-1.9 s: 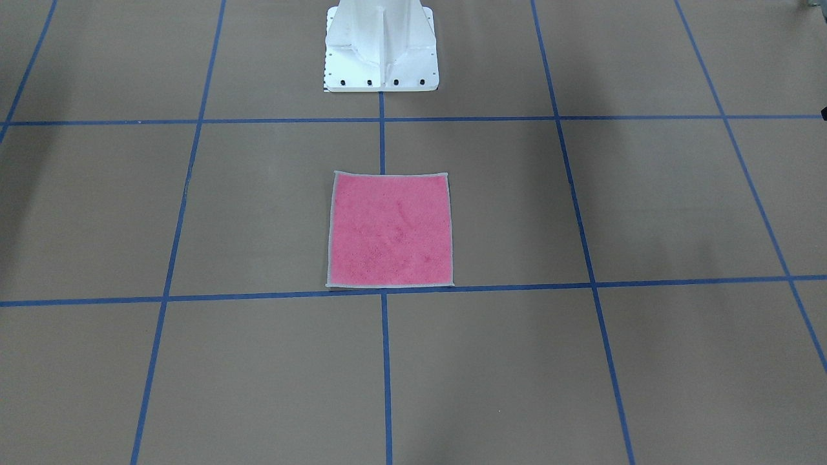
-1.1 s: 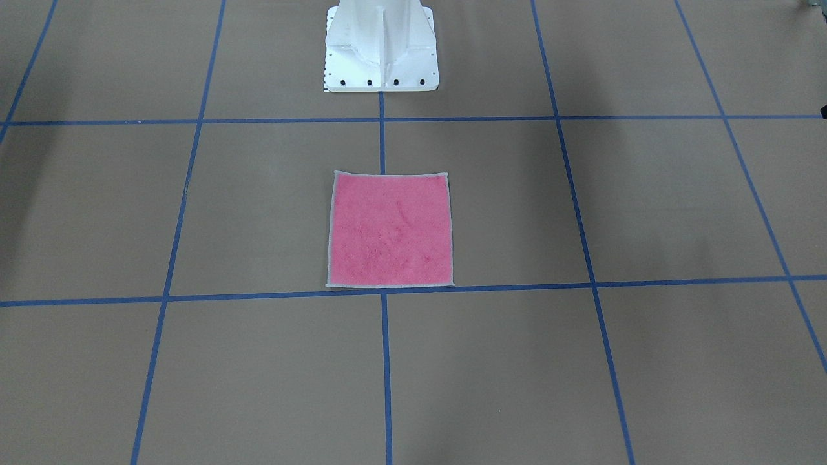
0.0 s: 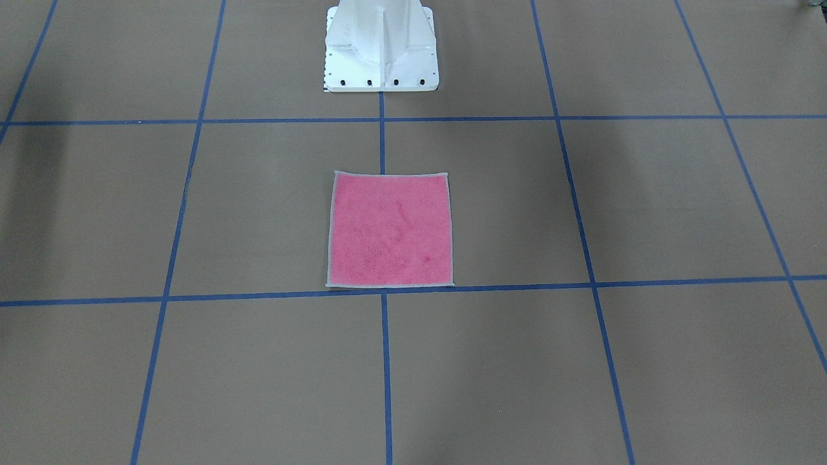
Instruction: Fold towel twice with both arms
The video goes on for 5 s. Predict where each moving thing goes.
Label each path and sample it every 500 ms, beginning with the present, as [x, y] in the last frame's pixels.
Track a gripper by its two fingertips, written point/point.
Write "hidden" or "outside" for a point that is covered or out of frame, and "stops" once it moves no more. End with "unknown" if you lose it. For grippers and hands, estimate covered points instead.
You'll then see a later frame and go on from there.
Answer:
robot's left gripper: outside outside/[799, 167] [718, 187]/[671, 172] [624, 184]/[587, 176] [530, 182]/[498, 181] [468, 187]/[438, 192] [453, 188]/[424, 194] [453, 184]/[424, 190] [457, 183]/[428, 188] [453, 183]/[426, 187] [448, 184]/[427, 187]
robot's right gripper: outside outside [40, 179]/outside [168, 185]/[127, 184] [263, 182]/[233, 175] [317, 186]/[293, 176] [325, 188]/[300, 176] stops

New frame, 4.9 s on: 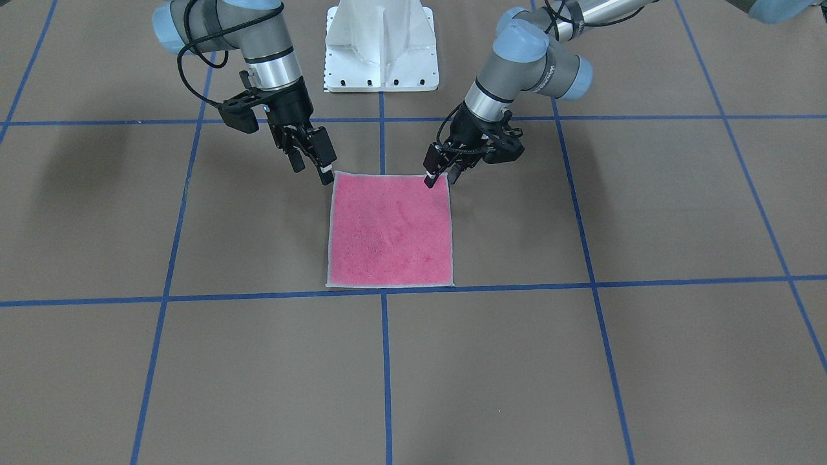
pink and grey towel: [390, 230] [390, 230] [390, 230] [390, 230] [390, 230] [390, 230] [390, 230] [389, 221] [388, 202] [387, 190] [387, 193]
robot's left gripper: [449, 184]/[427, 187] [446, 182]/[426, 185] [441, 179]/[424, 181] [433, 182]/[432, 182] [432, 182]/[432, 182] [432, 182]/[432, 182] [432, 182]/[432, 182] [432, 182]/[432, 182] [433, 162]/[433, 162] [432, 133]/[432, 133] [425, 136]/[425, 136]
robot's right gripper: [325, 186]/[299, 174] [325, 187]/[298, 174] [324, 187]/[298, 174] [331, 182]/[304, 171] [337, 185]/[312, 173] [341, 183]/[320, 173] [339, 179]/[333, 176] [337, 176]/[337, 176] [334, 156]/[334, 156] [330, 129]/[330, 129] [327, 153]/[327, 153]

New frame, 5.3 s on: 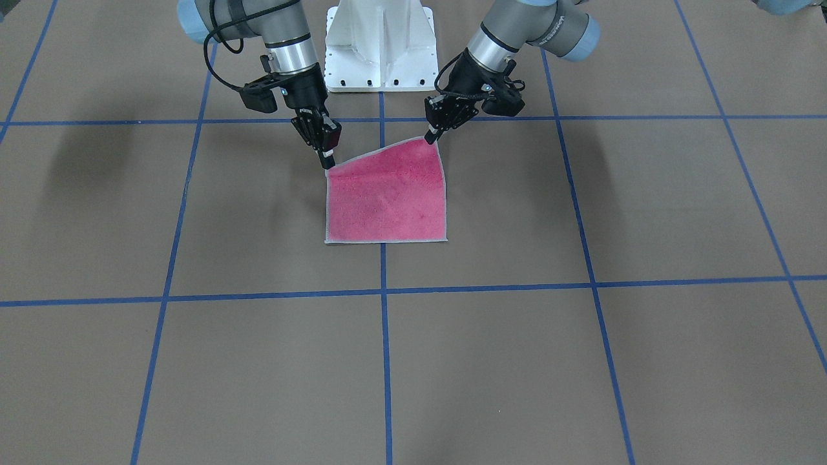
pink and grey towel: [388, 195] [387, 201] [386, 207] [385, 212] stops
robot's left gripper: [428, 146]/[428, 146] [426, 163]/[426, 163] [425, 180]/[425, 180] [431, 194]/[430, 194] [428, 204]/[428, 204] [431, 210]/[431, 210] [431, 214]/[431, 214] [441, 212]/[422, 215] [449, 201]/[414, 203] [459, 189]/[424, 189] [462, 190]/[429, 193]
robot's right gripper: [327, 174]/[327, 174] [323, 189]/[323, 189] [323, 192]/[323, 192] [322, 195]/[322, 195] [328, 207]/[328, 207] [325, 215]/[325, 215] [326, 218]/[326, 218] [332, 225]/[324, 222] [334, 230]/[301, 218] [289, 240]/[246, 232] [193, 253]/[141, 256]

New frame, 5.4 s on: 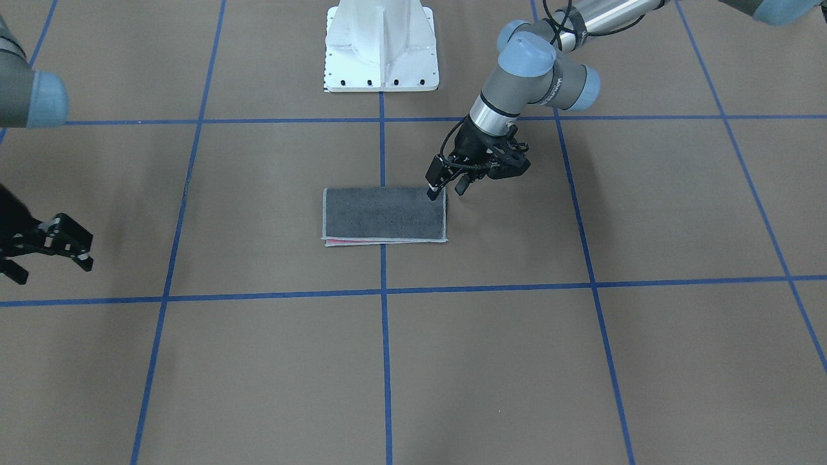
pink and grey towel: [385, 216] [385, 216] [385, 216] [385, 216] [384, 216] [384, 216] [384, 216] [384, 216] [412, 216] [437, 217] [443, 217]
robot's left gripper: [457, 195]/[430, 199] [452, 196]/[430, 200] [450, 195]/[428, 199] [448, 195]/[429, 199] [443, 195]/[430, 197] [442, 195]/[431, 197] [440, 195]/[435, 196] [440, 196]/[440, 196] [462, 201]/[462, 201] [500, 202]/[500, 202] [492, 202]/[492, 202]
robot's right gripper: [82, 270]/[21, 282] outside outside outside stops

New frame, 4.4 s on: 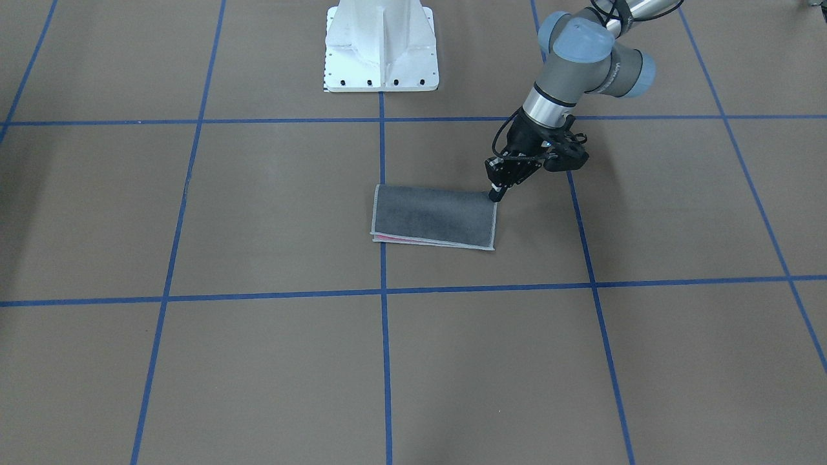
pink and grey towel: [434, 217] [444, 217] [436, 217] [425, 216] [414, 214] [408, 214] stops
robot's left gripper: [491, 201]/[491, 201] [500, 202]/[500, 202] [468, 206]/[468, 206] [428, 206]/[427, 206] [396, 189]/[396, 189] [384, 192]/[383, 192] [397, 192]/[372, 191] [430, 196]/[388, 191] [537, 194]/[490, 188] [727, 192]/[671, 182] outside/[800, 155]

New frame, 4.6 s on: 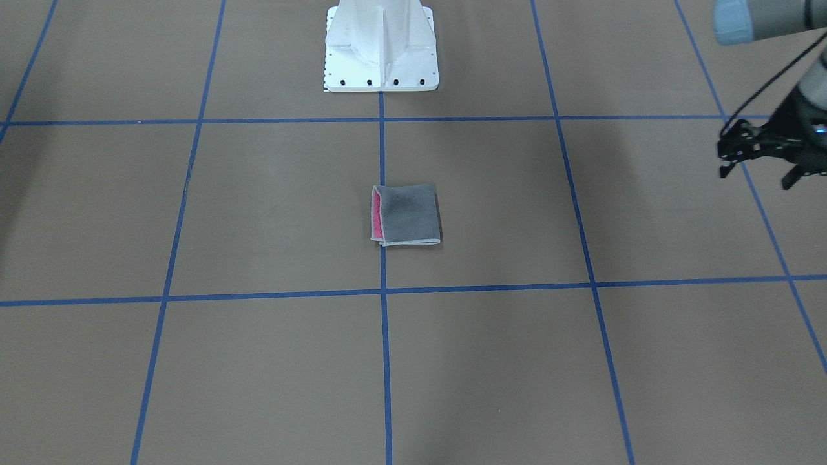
robot's left gripper: [779, 187]/[721, 176] outside/[809, 150] outside outside outside stops

